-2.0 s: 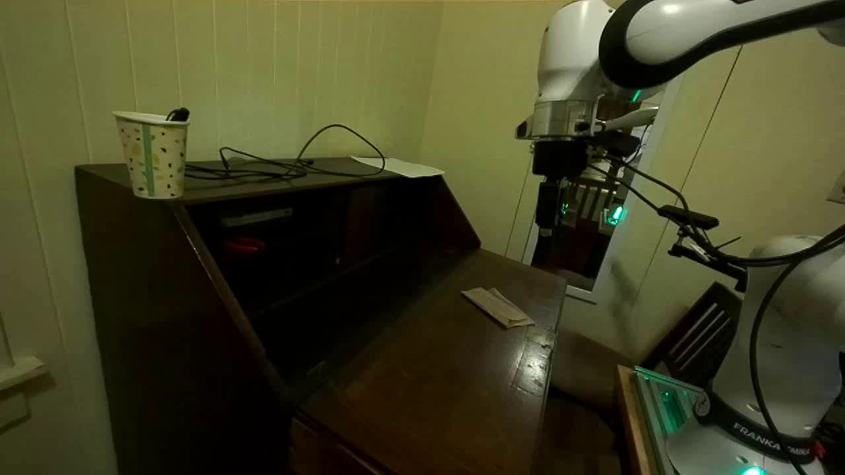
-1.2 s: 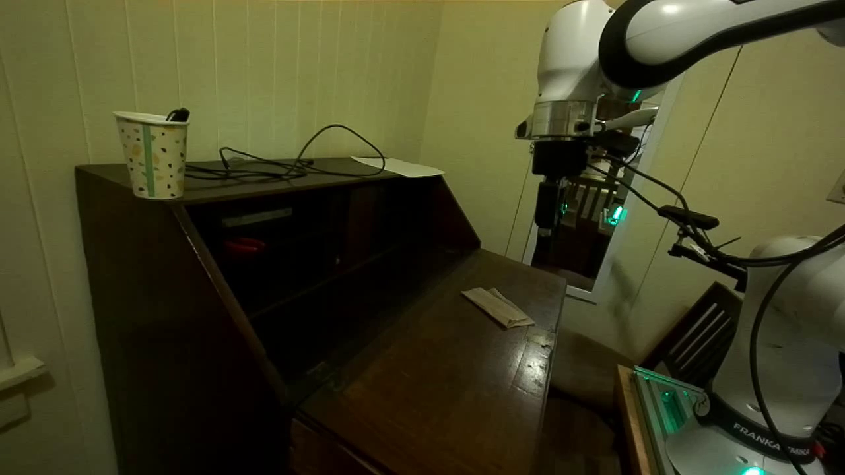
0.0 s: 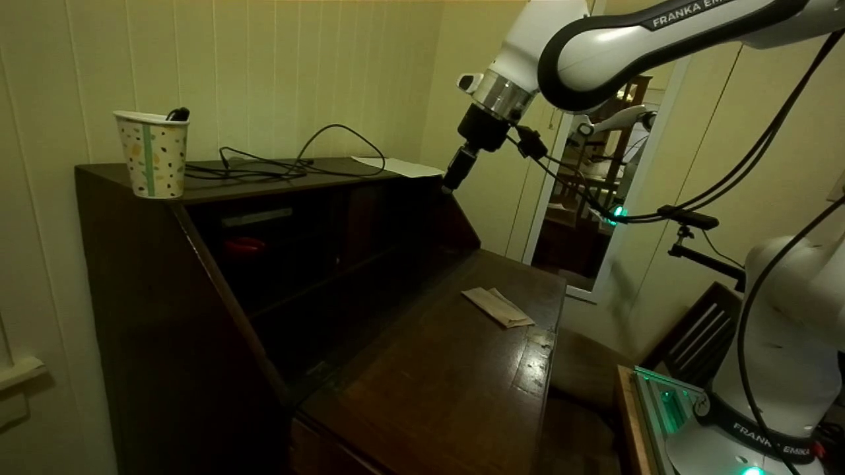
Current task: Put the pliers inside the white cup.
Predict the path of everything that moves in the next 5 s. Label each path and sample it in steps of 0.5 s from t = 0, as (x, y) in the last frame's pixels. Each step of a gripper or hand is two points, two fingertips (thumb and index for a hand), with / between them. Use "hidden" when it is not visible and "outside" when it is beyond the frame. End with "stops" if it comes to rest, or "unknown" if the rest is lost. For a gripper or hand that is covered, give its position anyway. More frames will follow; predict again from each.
red-handled pliers: (240, 245) (240, 245) (240, 245) (240, 245) (240, 245) (240, 245) (240, 245) (241, 247) (293, 262) (349, 236) (380, 156)
gripper: (445, 190)/(437, 203) (408, 186)/(397, 200) (349, 214)/(334, 231) (336, 213)/(319, 230) (302, 222)/(279, 238) (266, 232)/(239, 248) (252, 240)/(229, 252) (244, 242)/(228, 251) (292, 262)/(282, 273) (380, 242)/(375, 254) (405, 145)/(399, 154)

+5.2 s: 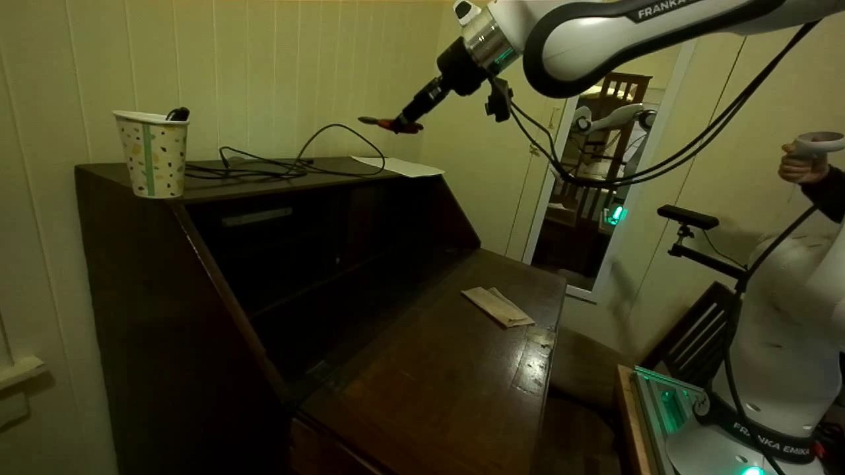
red-handled pliers: (392, 124) (342, 107) (302, 96) (295, 98) (307, 96) (326, 90) (306, 97) (272, 100) (268, 94) (225, 80) (176, 64)
human hand: (808, 144)/(784, 148) (781, 161)/(759, 168) (784, 169)/(767, 175) outside outside outside outside outside outside outside outside
gripper: (400, 121)/(393, 129) (349, 105)/(337, 107) (311, 98)/(300, 96) (304, 109)/(295, 109) (318, 87)/(313, 90) (336, 82)/(336, 89) (316, 84)/(319, 96) (285, 75)/(298, 93) (277, 66)/(293, 87) (245, 45)/(262, 71) (185, 27)/(207, 60)

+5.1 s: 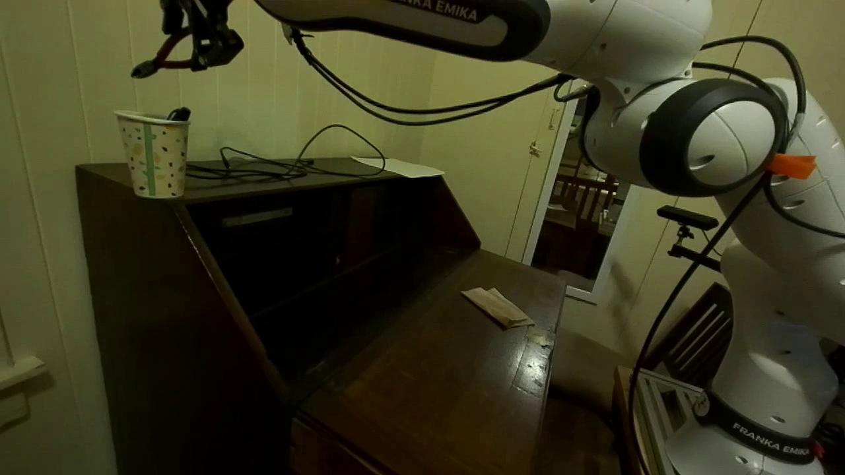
red-handled pliers: (162, 59) (158, 80) (170, 101) (194, 123) (198, 133) stops
white speckled paper cup: (154, 154) (154, 154) (161, 154) (178, 153) (187, 153) (185, 152) (184, 152) (186, 152) (187, 152) (184, 154) (149, 168)
black marker: (165, 148) (165, 148) (173, 149) (192, 153) (201, 155) (200, 154) (199, 153) (200, 154) (202, 154) (198, 155) (169, 178)
gripper: (175, 30)/(198, 63) (159, 61)/(187, 91) (172, 73)/(202, 100) (191, 108)/(221, 130) (195, 117)/(225, 137) (194, 117)/(225, 137) (195, 116)/(226, 136) (200, 116)/(231, 135) (199, 115)/(231, 134) (193, 112)/(226, 130) (187, 109)/(222, 127)

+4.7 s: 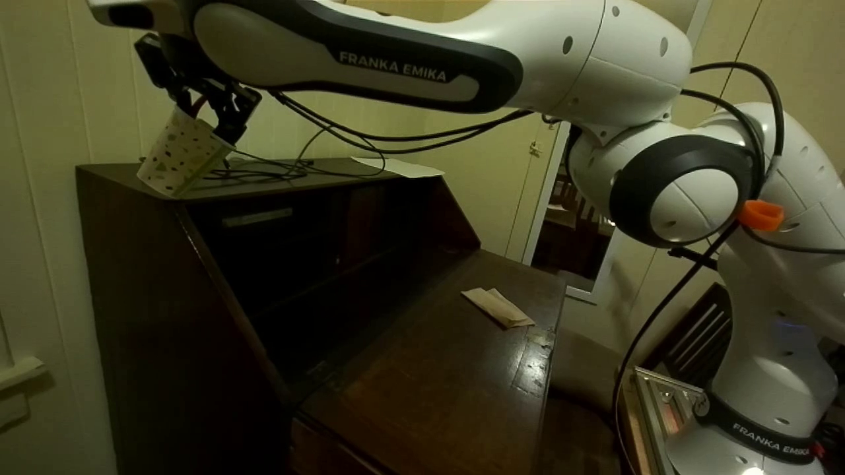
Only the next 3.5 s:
red-handled pliers: (194, 131) (196, 135) (211, 137) (222, 133) (219, 126) (209, 116) (218, 132) (243, 169)
white speckled paper cup: (182, 154) (136, 173) hidden hidden hidden hidden hidden hidden
black marker: (197, 156) (158, 187) hidden hidden hidden hidden hidden hidden
gripper: (190, 110)/(224, 129) (187, 108)/(222, 127) (205, 114)/(237, 132) (223, 111)/(249, 132) (238, 99)/(251, 123) (219, 85)/(225, 109) (234, 115)/(230, 136) (246, 149)/(236, 170)

